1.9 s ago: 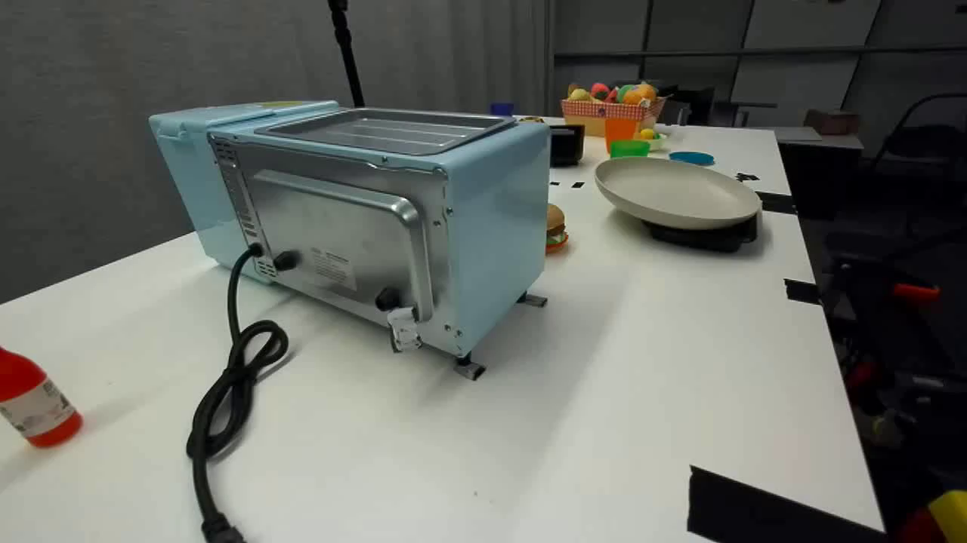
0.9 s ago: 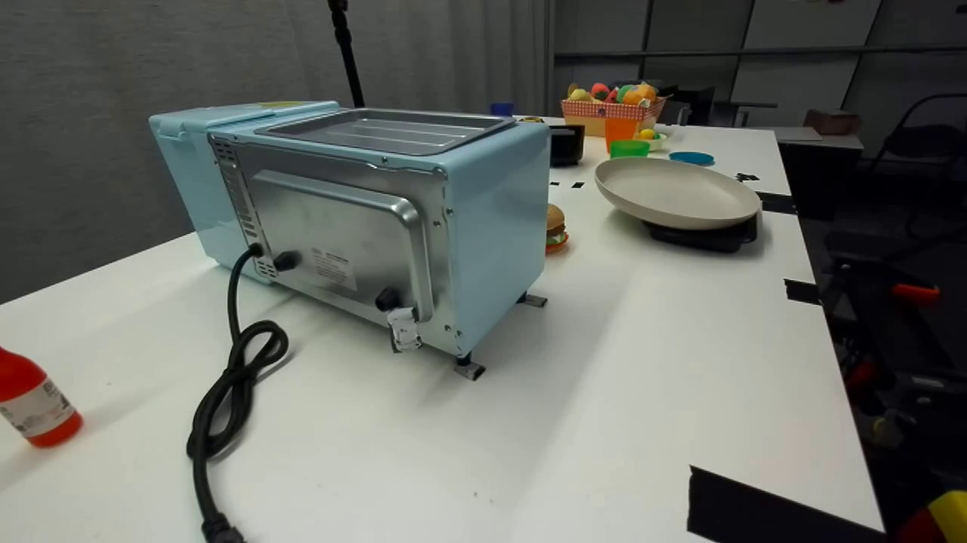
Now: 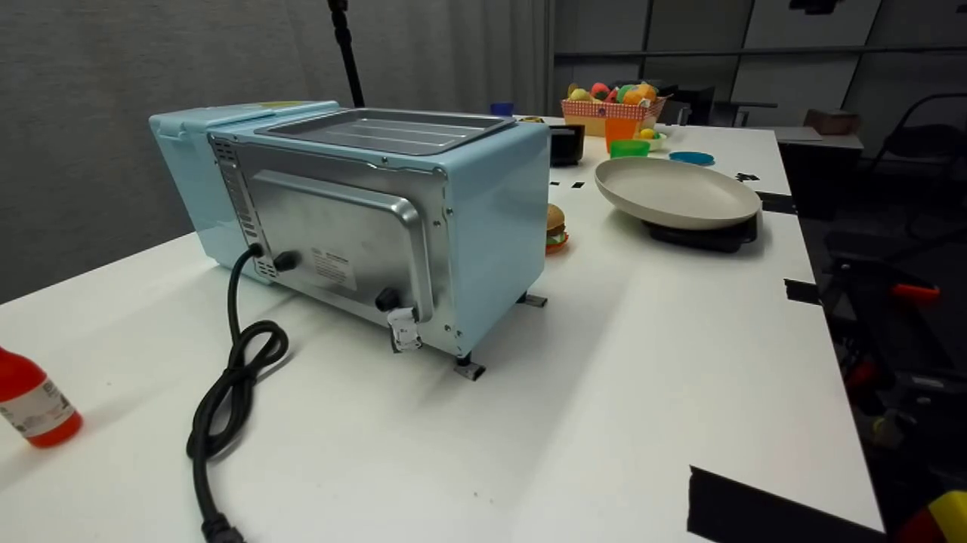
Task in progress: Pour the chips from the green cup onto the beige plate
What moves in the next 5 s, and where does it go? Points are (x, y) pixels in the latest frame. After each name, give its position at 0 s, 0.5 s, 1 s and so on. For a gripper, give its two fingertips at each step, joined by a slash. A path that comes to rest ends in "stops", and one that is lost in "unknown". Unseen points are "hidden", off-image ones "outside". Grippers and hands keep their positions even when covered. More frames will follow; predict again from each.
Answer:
gripper: (817, 10)/(804, 7) (758, 28)/(728, 31) (709, 54)/(674, 62) (686, 65)/(650, 76) (686, 64)/(650, 76) (681, 74)/(645, 86) (664, 87)/(627, 98) (659, 102)/(622, 113) (668, 115)/(630, 127) (665, 132)/(625, 144) (661, 143)/(621, 155)

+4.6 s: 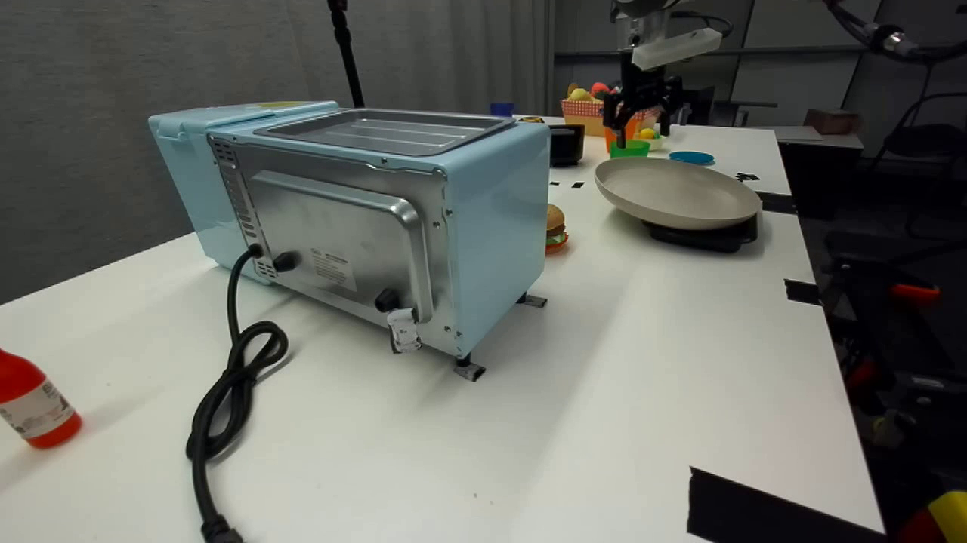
green cup: (629, 163) (629, 163) (629, 163) (629, 163) (629, 163) (626, 161) (602, 136) (587, 119) (587, 114) (593, 114) (596, 110)
gripper: (664, 135)/(624, 147) (660, 145)/(621, 157) (656, 148)/(617, 160) (651, 149)/(613, 161) (645, 147)/(608, 159) (640, 147)/(610, 157) (619, 127)/(589, 135) (596, 103)/(565, 109) (599, 96)/(570, 102) (612, 100)/(587, 107) (605, 93)/(582, 100)

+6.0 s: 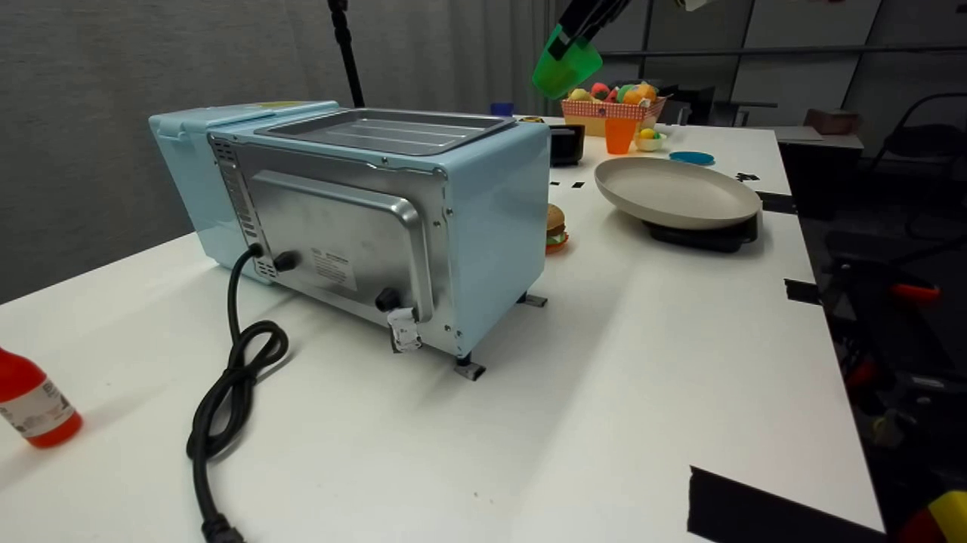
green cup: (565, 65) (595, 74) (616, 72) (604, 62) (599, 40) (600, 27) (589, 12) (580, 1) (583, 0) hidden hidden
gripper: (575, 45)/(553, 55) (606, 57)/(585, 67) (629, 59)/(609, 66) (615, 51)/(598, 55) (613, 27)/(597, 30) (618, 15)/(602, 15) outside outside outside outside outside

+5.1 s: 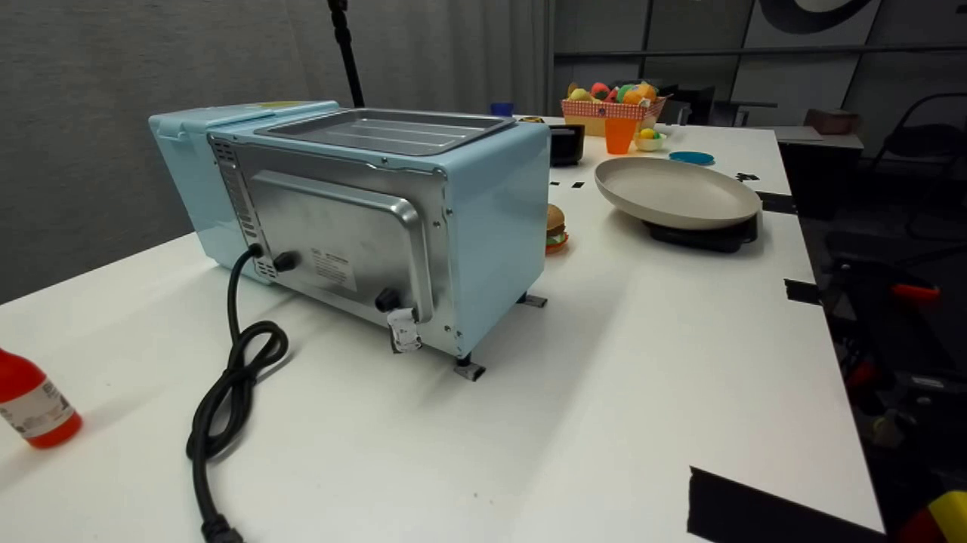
green cup: hidden hidden hidden hidden hidden hidden hidden hidden hidden (571, 67) (592, 110)
yellow chip: hidden hidden (613, 127) (745, 200) (722, 213) stops
yellow chip: hidden hidden (615, 119) (642, 192) (715, 205) stops
yellow chip: hidden hidden (621, 110) (626, 165) (707, 199) stops
yellow chip: hidden hidden (630, 100) (639, 149) (707, 192) stops
yellow chip: hidden hidden (601, 137) (822, 247) hidden hidden hidden hidden hidden hidden hidden
gripper: outside outside outside outside outside outside outside outside (550, 4)/outside (589, 61)/(558, 64) (607, 98)/(575, 104)

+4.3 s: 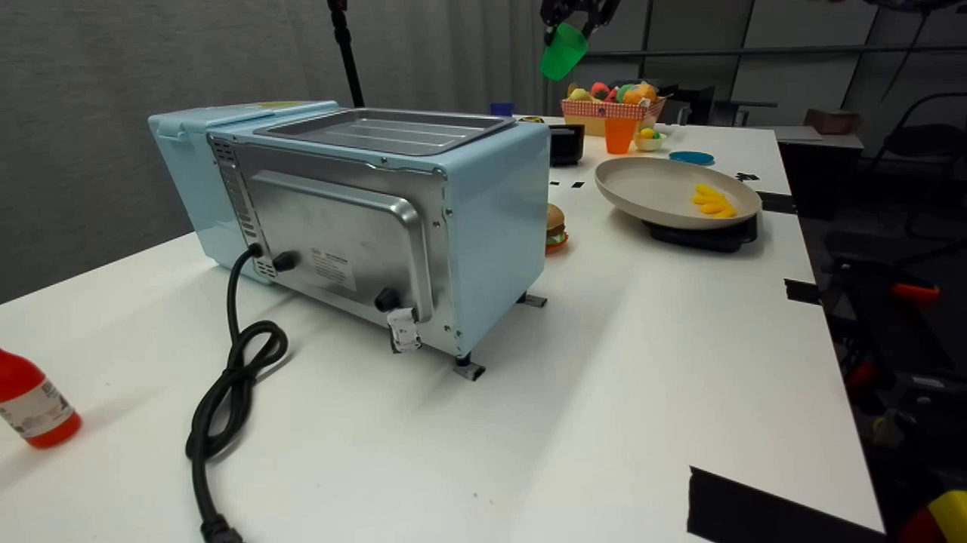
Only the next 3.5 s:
green cup: (564, 51) (586, 97) (604, 136) (608, 154) (616, 163) stops
gripper: (579, 43)/(548, 43) (601, 86)/(569, 91) (619, 123)/(588, 130) (626, 139)/(595, 147) (626, 130)/(587, 140) (609, 114)/(570, 121) (602, 75)/(562, 78) (609, 65)/(569, 68)

